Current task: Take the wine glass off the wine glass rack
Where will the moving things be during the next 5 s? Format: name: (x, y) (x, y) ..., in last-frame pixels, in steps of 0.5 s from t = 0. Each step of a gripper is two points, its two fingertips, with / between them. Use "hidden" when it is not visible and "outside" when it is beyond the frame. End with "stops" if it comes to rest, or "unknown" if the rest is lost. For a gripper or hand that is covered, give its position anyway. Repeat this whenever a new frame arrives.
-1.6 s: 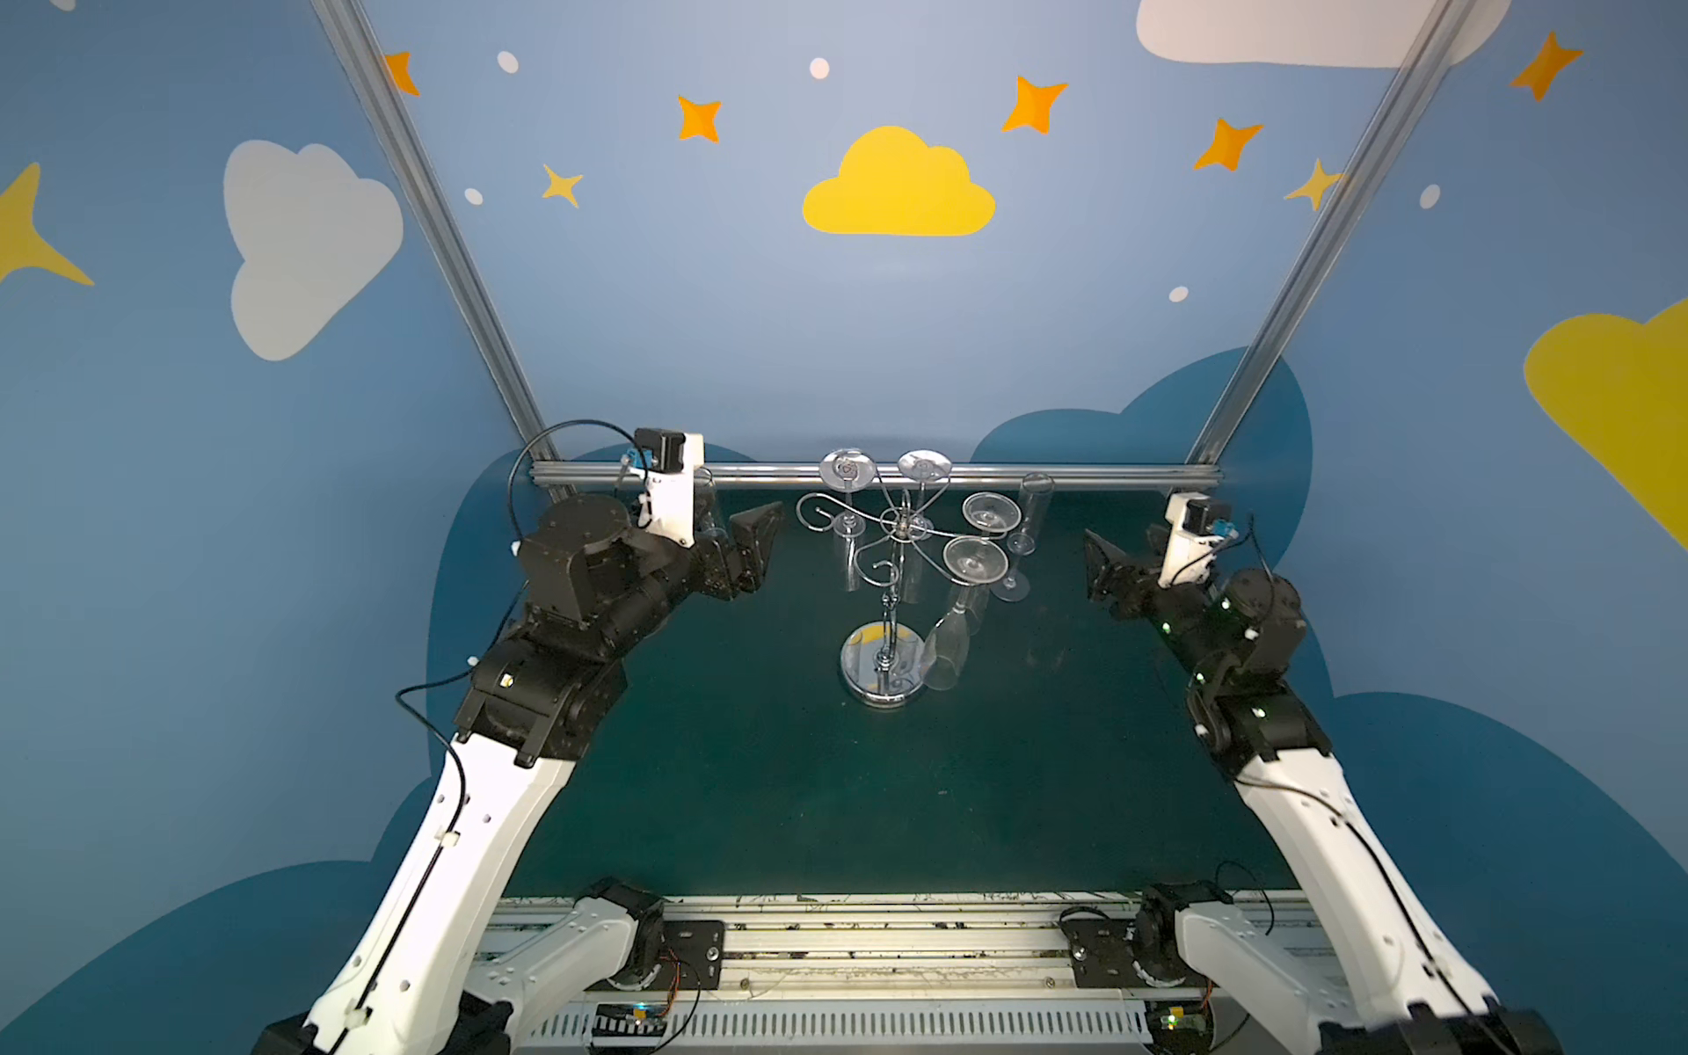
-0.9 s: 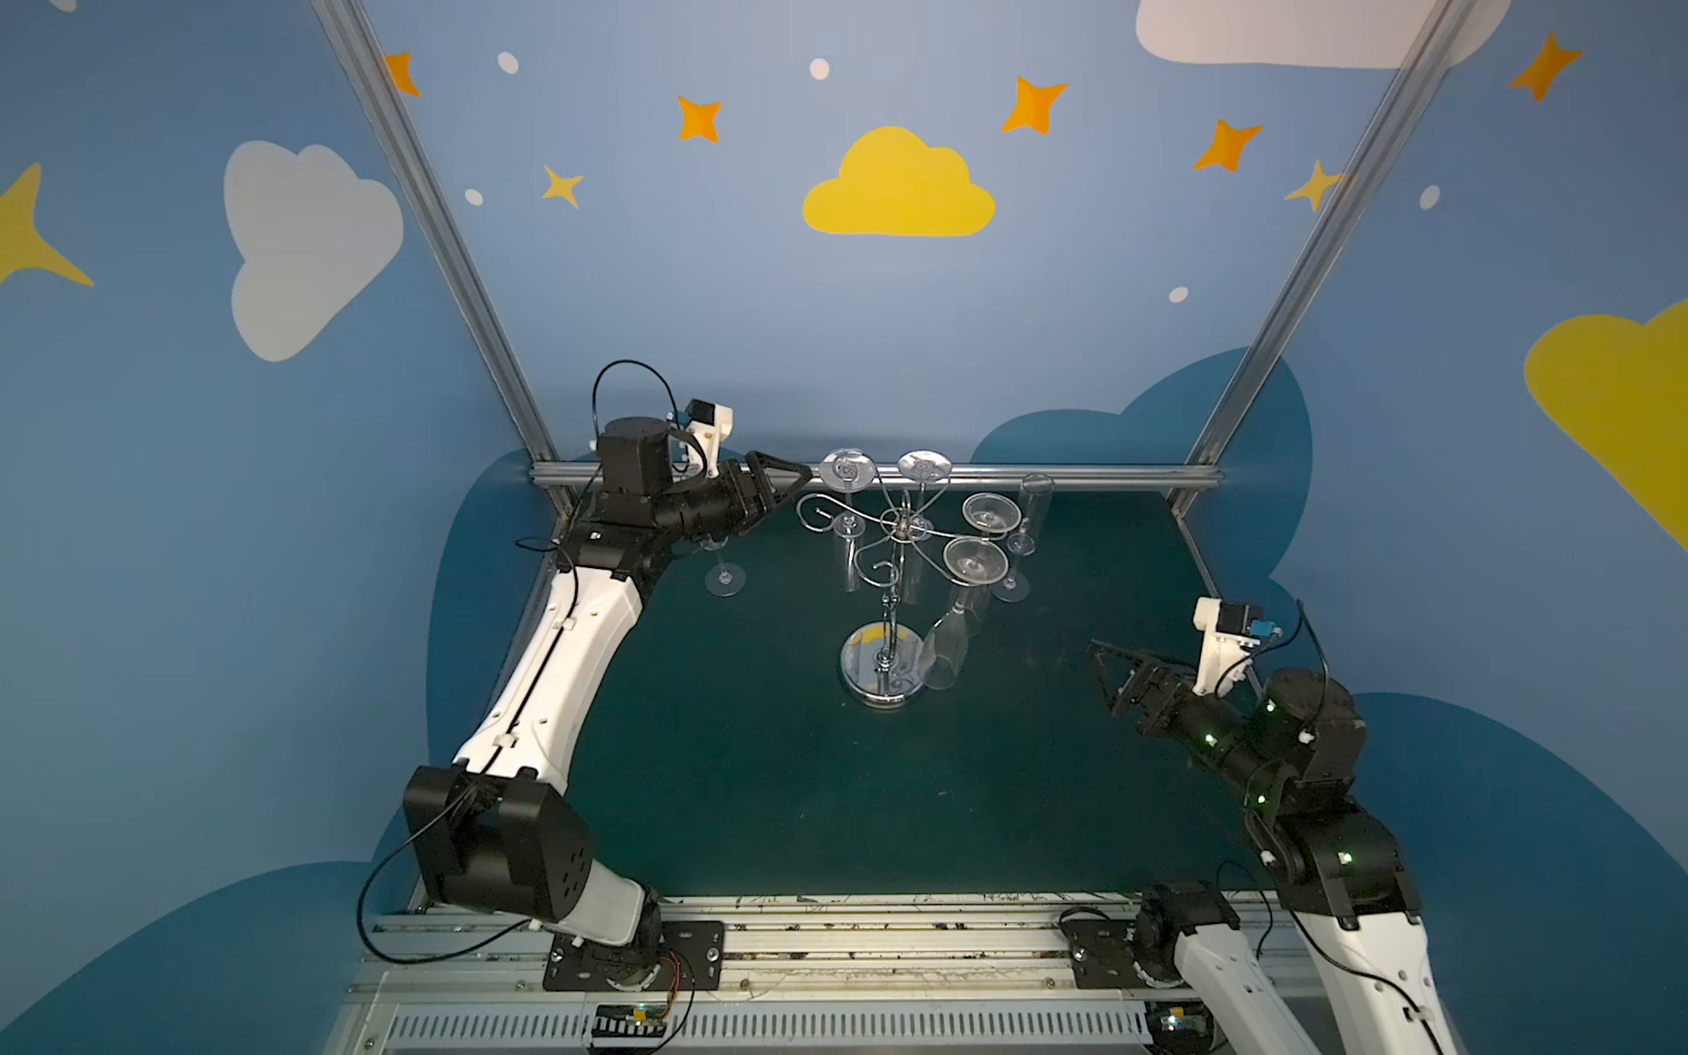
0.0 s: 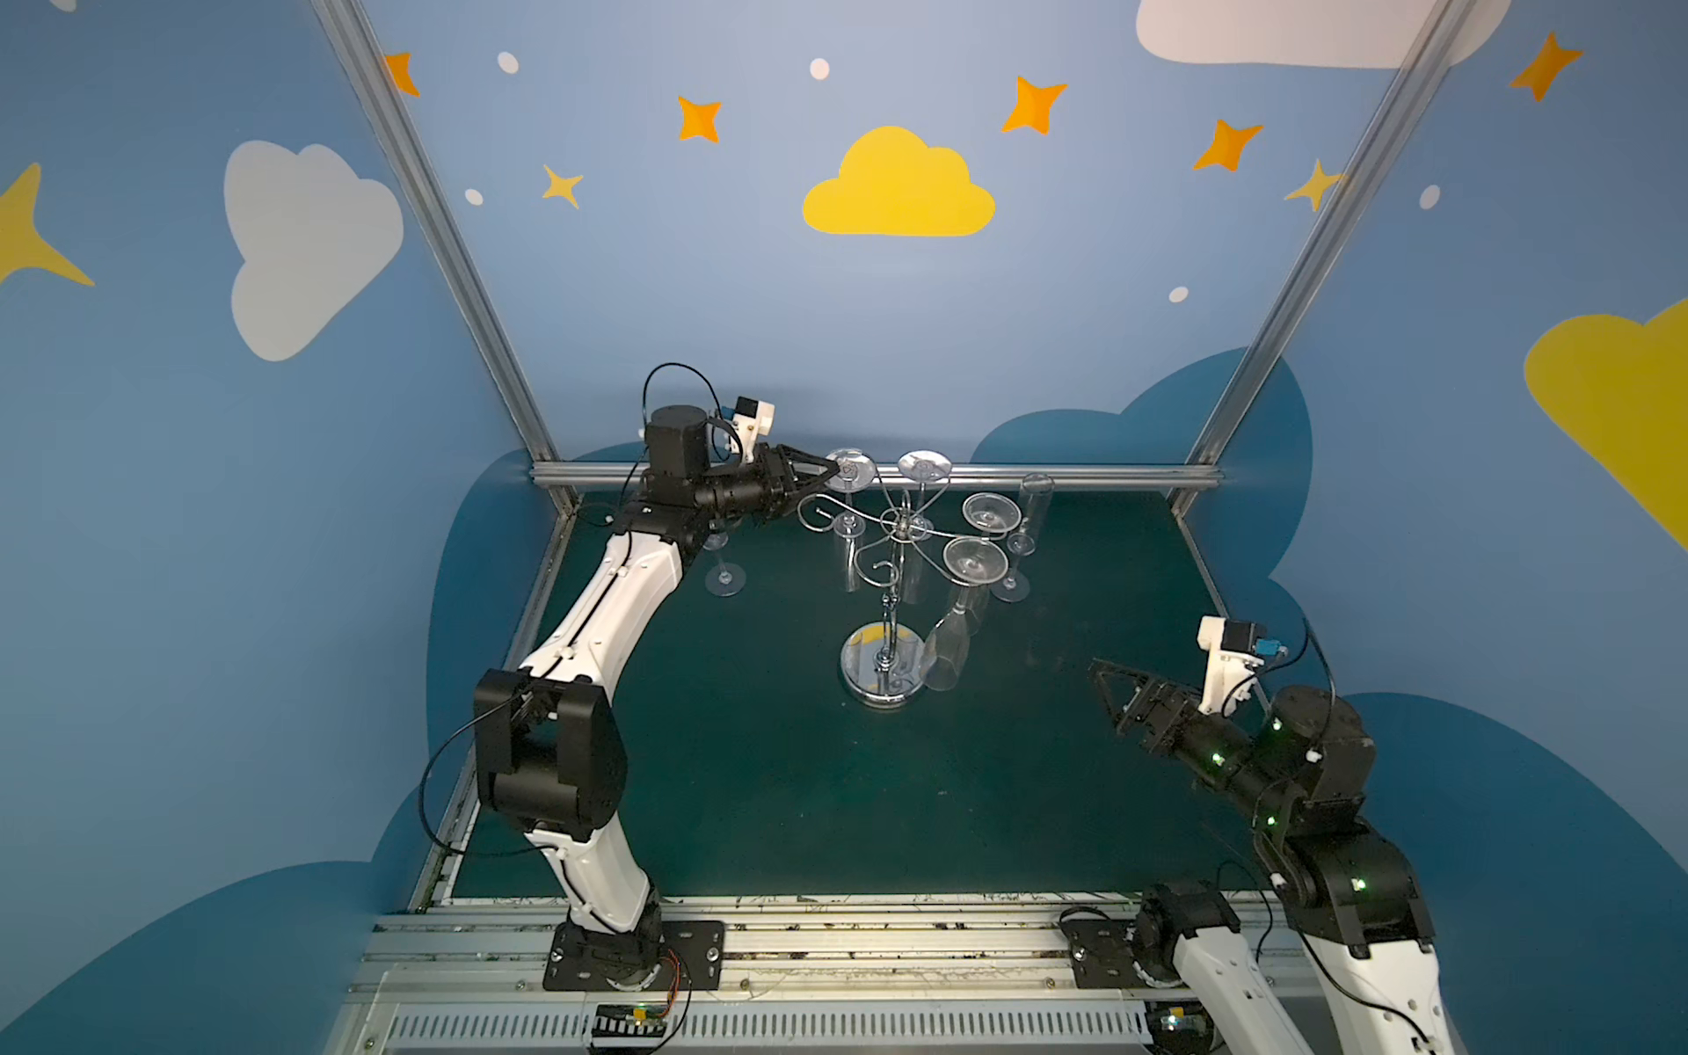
clear straight-sided flute glass: (849, 525) (841, 515) (834, 502) (839, 477) (854, 462) (861, 478) (837, 492) (788, 455) (801, 439) (915, 474) (980, 493)
left gripper: (841, 464)/(836, 472) (840, 464)/(836, 472) (839, 459)/(836, 467) (840, 435)/(837, 440) (850, 420)/(848, 428) (856, 434)/(853, 442) (830, 447)/(827, 455) (780, 433)/(779, 441) (829, 505)/(832, 513) (931, 612)/(930, 612) (969, 648)/(964, 642)
right gripper: (1094, 659)/(1105, 704) (1096, 659)/(1107, 704) (1098, 660)/(1108, 705) (1100, 662)/(1108, 707) (1100, 662)/(1108, 707) (1100, 664)/(1109, 710) (1102, 671)/(1112, 718) (1101, 653)/(1113, 701) (1082, 580)/(1086, 606) (1031, 560)/(1025, 577) (986, 587)/(978, 605)

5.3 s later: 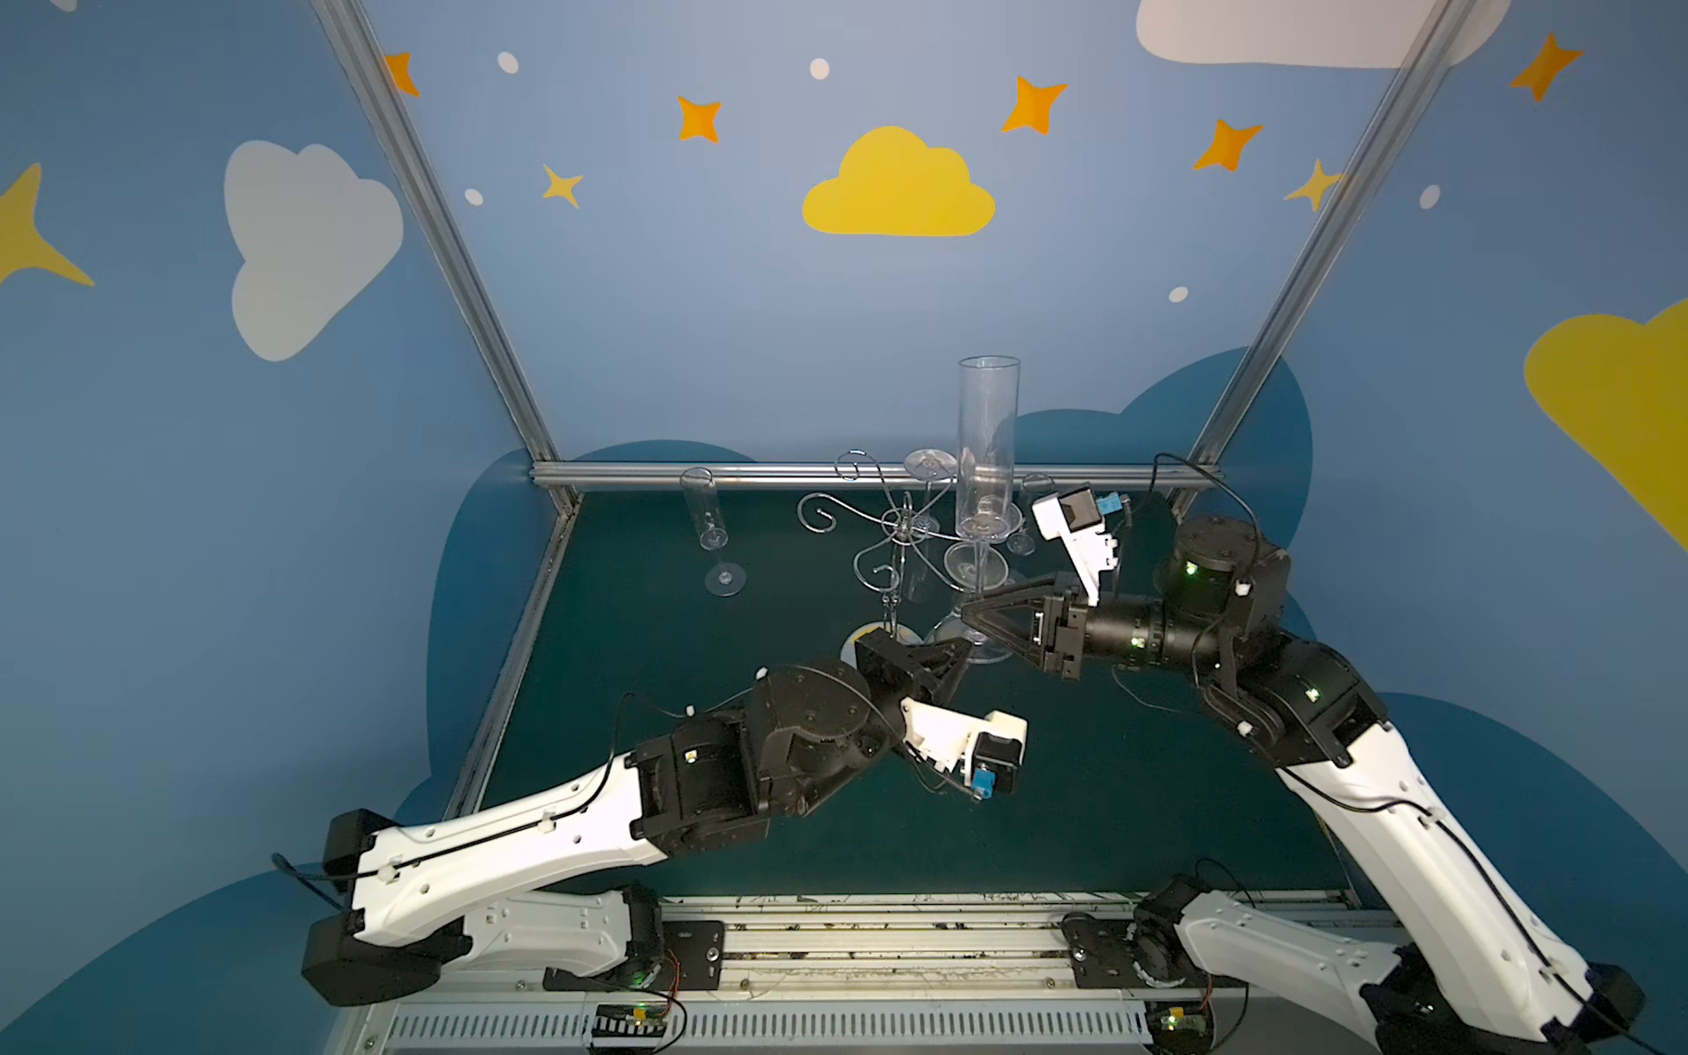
clear straight-sided flute glass: (984, 491) (981, 498) (942, 572) (897, 638) (851, 655) (838, 657) (819, 660) (758, 649) (718, 619) (708, 592) (721, 573)
left gripper: (971, 646)/(965, 641) (960, 633)/(902, 625) (802, 525)/(883, 601) (844, 583)/(902, 628) (892, 627)/(907, 637) (879, 623)/(882, 631) (857, 626)/(861, 634) (780, 616)/(794, 622) (718, 587)/(744, 587) (700, 560)/(728, 562) (713, 543)/(739, 546)
right gripper: (968, 599)/(960, 615) (952, 601)/(952, 612) (934, 667)/(934, 675) (897, 720)/(897, 728) (858, 732)/(858, 740) (848, 741)/(850, 751) (859, 740)/(860, 771) (942, 667)/(903, 733) (1014, 653)/(966, 710) (1084, 646)/(1021, 684) (1119, 639)/(1045, 660)

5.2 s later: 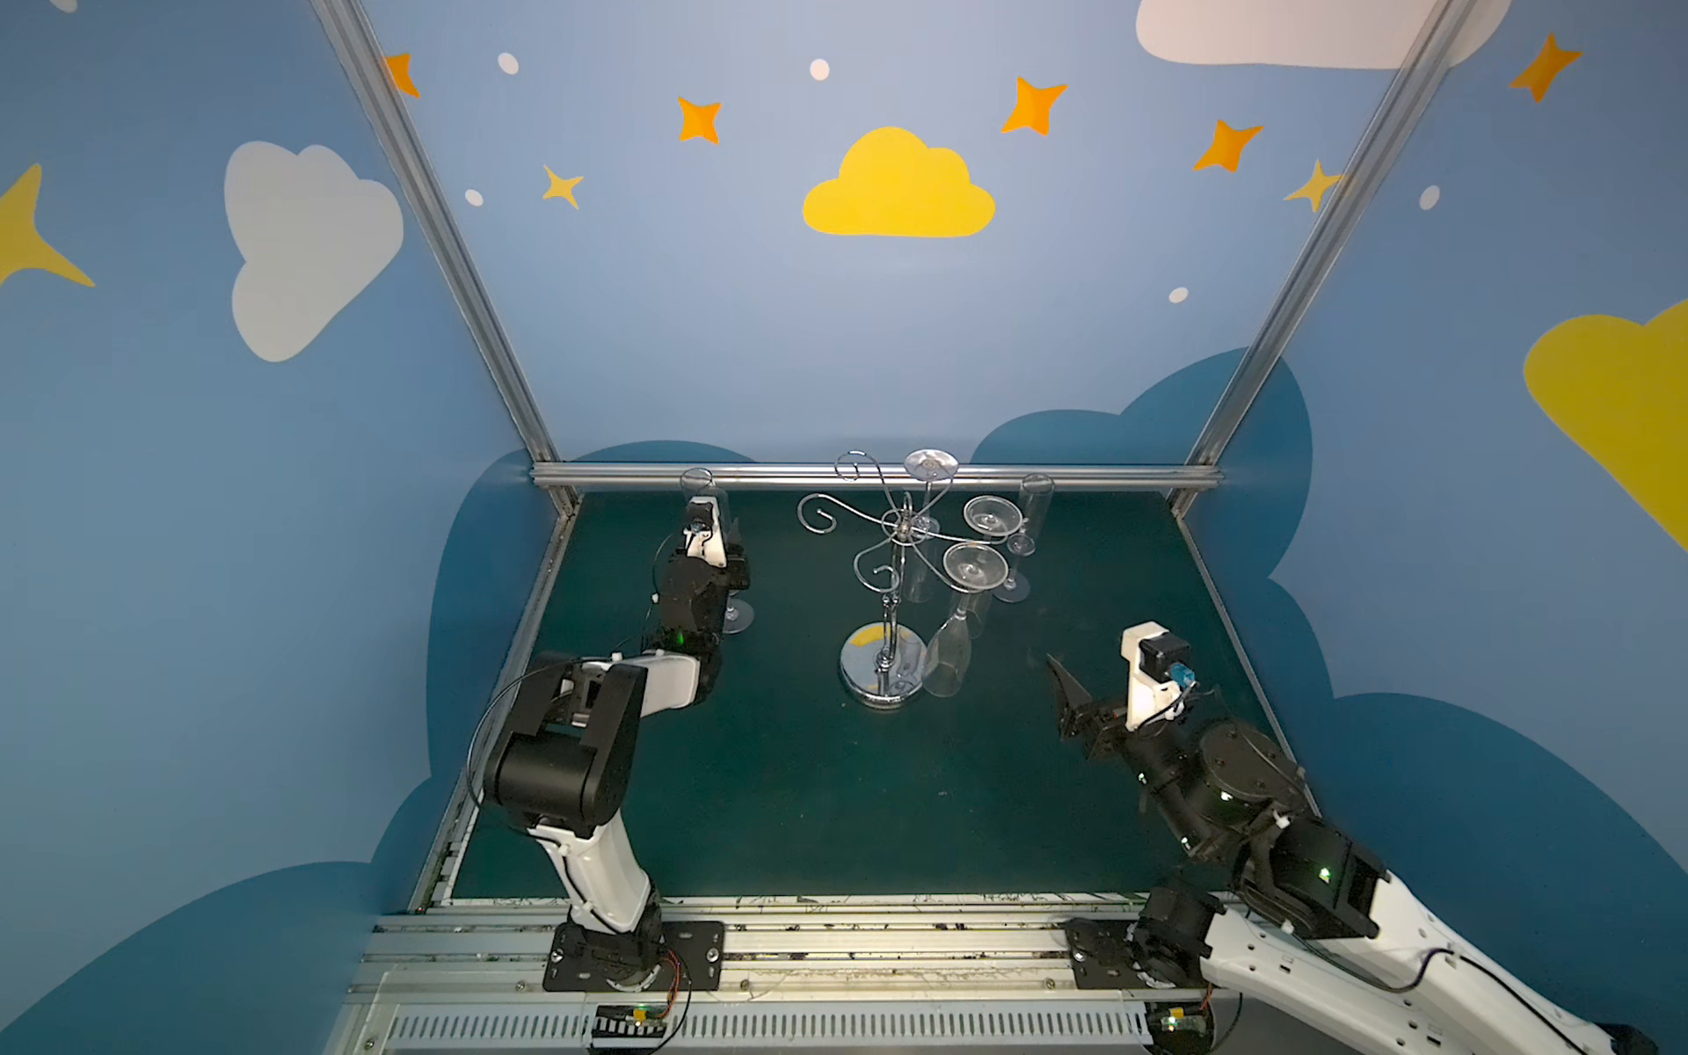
left gripper: (715, 538)/(741, 541) (717, 544)/(745, 544) (708, 546)/(750, 548) (692, 548)/(755, 552) (679, 552)/(752, 557) (657, 554)/(733, 557) (646, 567)/(717, 564) (677, 612)/(732, 604) (707, 657)/(746, 644) (703, 663)/(743, 648) (700, 669)/(739, 653)
right gripper: (1124, 638)/(1047, 654) (1118, 635)/(1041, 648) (1117, 635)/(1041, 649) (1125, 642)/(1047, 656) (1130, 646)/(1053, 661) (1124, 644)/(1055, 659) (1110, 601)/(1047, 612) (1052, 576)/(1019, 587) (994, 551)/(992, 562) stops

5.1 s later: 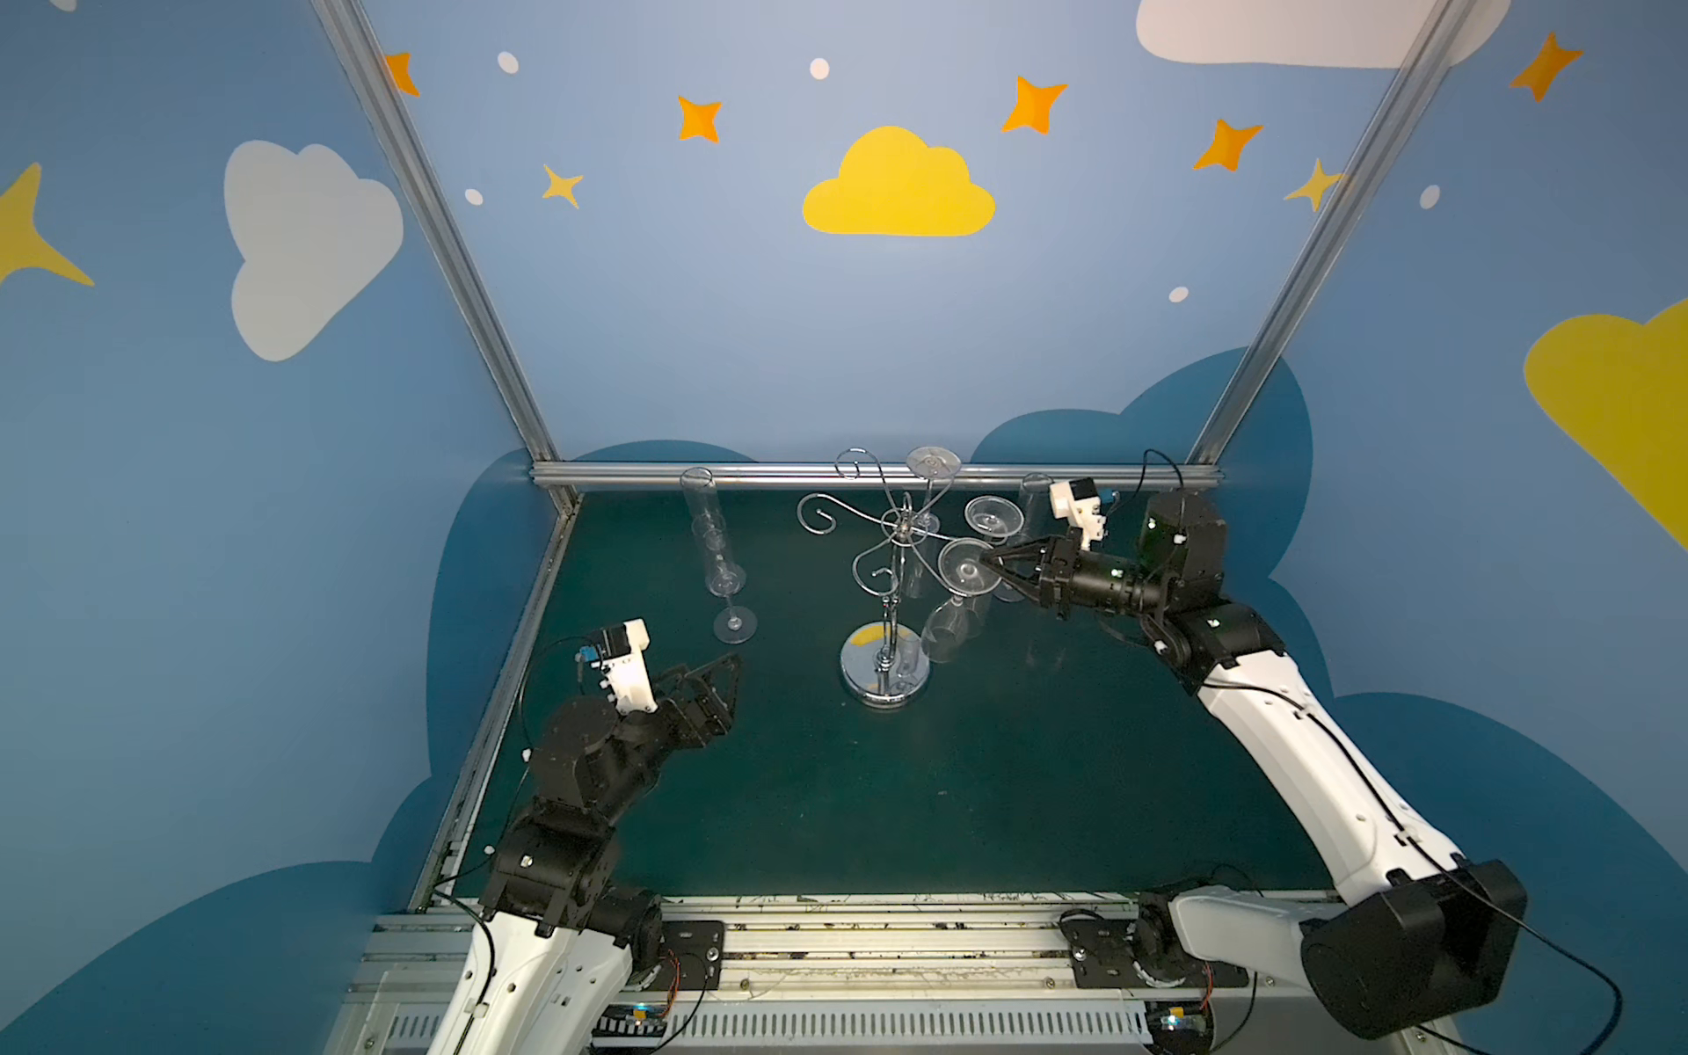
clear tapered flute glass: (955, 604) (949, 604) (949, 601) (933, 587) (947, 576) (1006, 573) (1064, 570) (1041, 540) (981, 531) (920, 555) (901, 565)
left gripper: (699, 670)/(738, 654) (699, 670)/(741, 651) (699, 670)/(741, 651) (692, 677)/(735, 658) (688, 680)/(730, 662) (686, 679)/(729, 661) (684, 678)/(728, 660) (725, 642)/(764, 638) (794, 618)/(821, 628) (865, 626)/(880, 640) (905, 634)/(916, 649)
right gripper: (981, 554)/(981, 562) (986, 543)/(986, 551) (989, 538)/(989, 546) (966, 525)/(966, 533) (974, 522)/(974, 530) (1027, 535)/(1027, 543) (1081, 549)/(1081, 557) (1044, 593)/(1044, 592) (980, 649)/(980, 641) (930, 688)/(930, 680) (907, 695)/(907, 687)

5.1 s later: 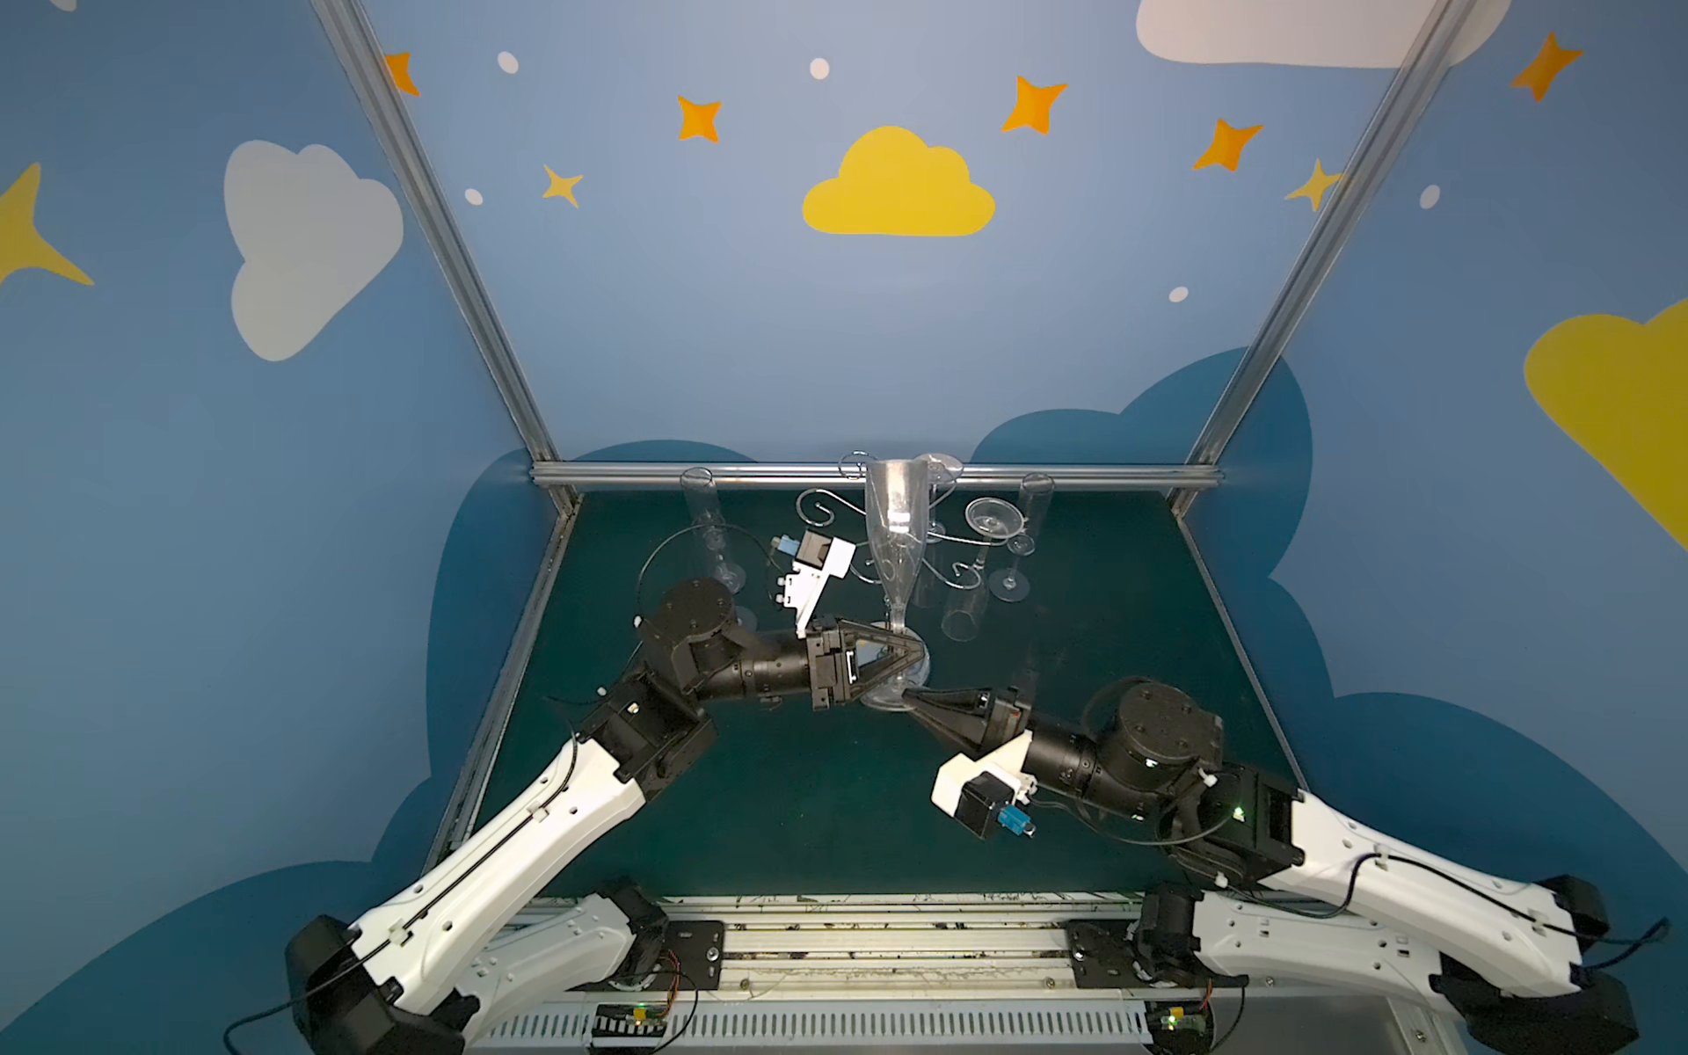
clear tapered flute glass: (897, 567) (894, 567) (860, 564) (877, 600) (899, 622) (909, 629) (951, 661) (1045, 694) (1073, 683) (1055, 617) (1043, 583)
left gripper: (913, 636)/(923, 651) (918, 638)/(923, 646) (889, 636)/(891, 646) (884, 655)/(889, 666) (889, 668)/(894, 677) (881, 660)/(900, 682) (827, 641)/(892, 699) (765, 636)/(860, 696) (754, 628)/(849, 686) (770, 617)/(857, 670) (766, 595)/(849, 643)
right gripper: (902, 696)/(902, 688) (899, 696)/(899, 688) (910, 694)/(971, 609) (947, 551)/(916, 583) (914, 550)/(884, 583) (891, 568)/(875, 586) (931, 605)/(920, 615) (1031, 641)/(1013, 646) (1068, 630)/(1045, 636) (1052, 570)/(1026, 572) (1042, 537)/(1016, 539)

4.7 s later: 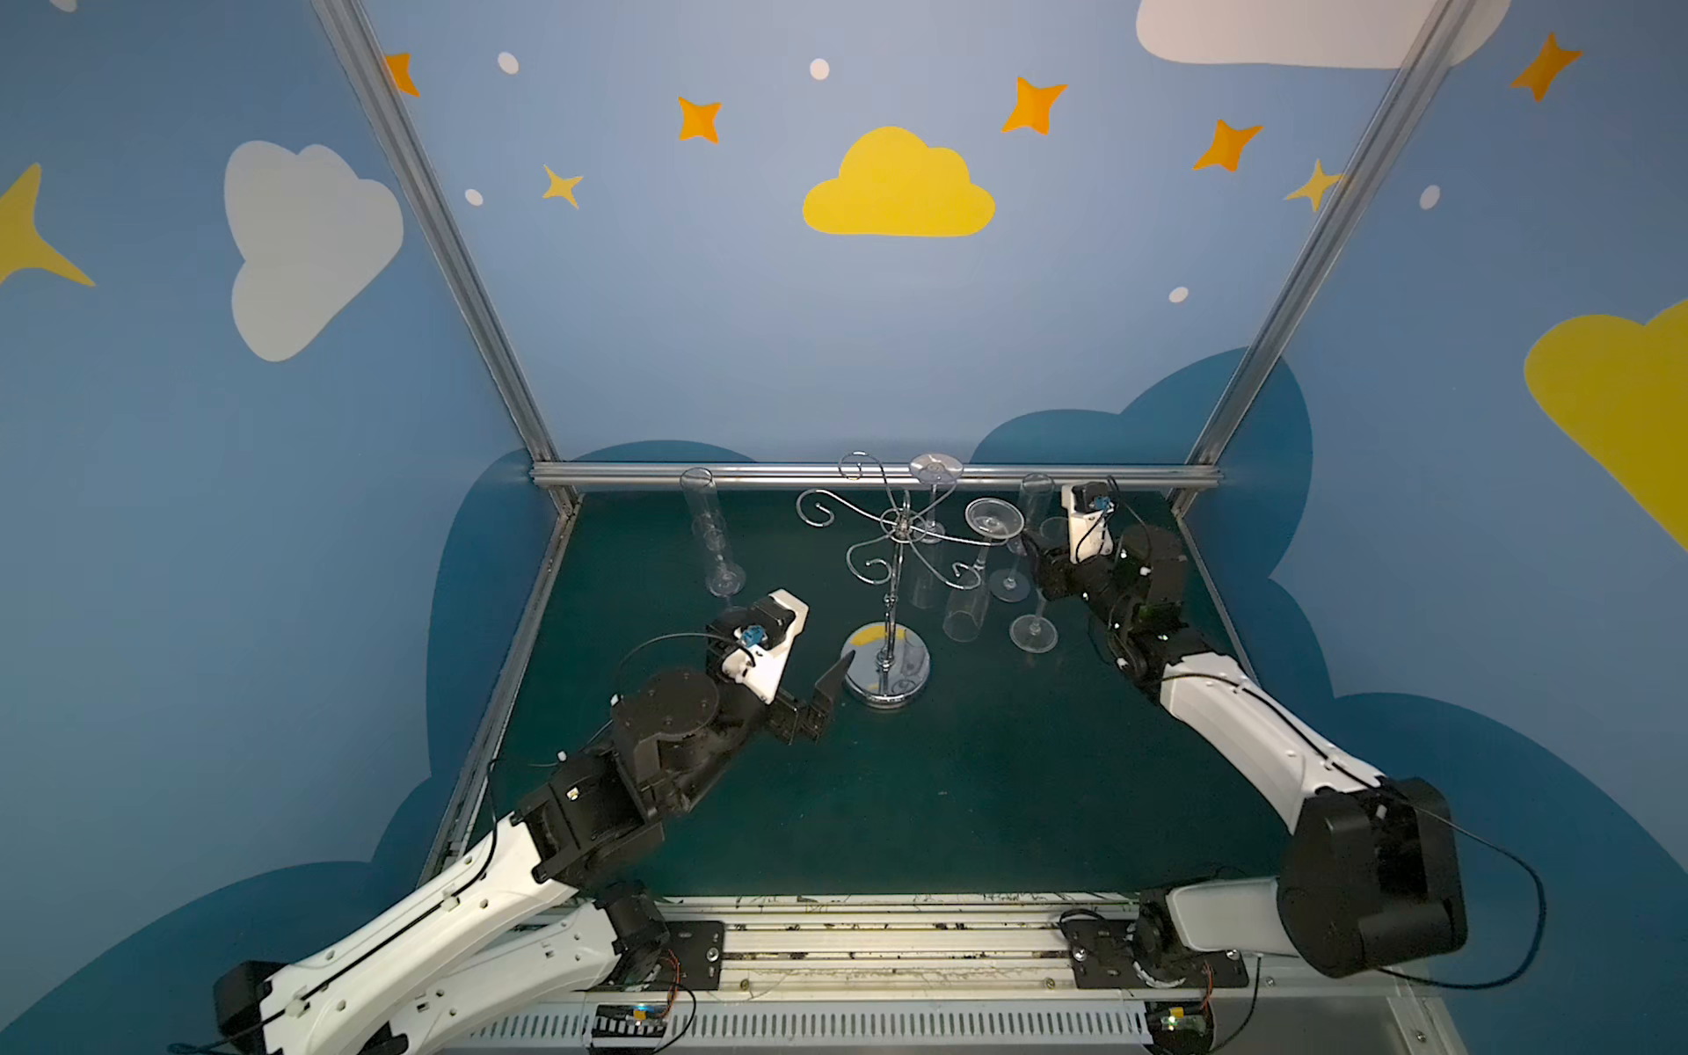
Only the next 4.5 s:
left gripper: (770, 604)/(854, 651) (763, 590)/(845, 637) (756, 575)/(835, 623) (745, 574)/(827, 618) (718, 584)/(809, 627) (707, 595)/(802, 640) (709, 602)/(804, 647) (708, 610)/(804, 657) (696, 619)/(798, 666) (685, 622)/(792, 670)
right gripper: (1047, 533)/(1021, 535) (1039, 540)/(1012, 541) (1030, 547)/(1004, 547) (1040, 547)/(1000, 551) (1060, 539)/(1020, 543) (1074, 527)/(1044, 529) (1052, 512)/(1042, 524) (1017, 501)/(1016, 516) (997, 503)/(997, 513) (993, 502)/(993, 510)

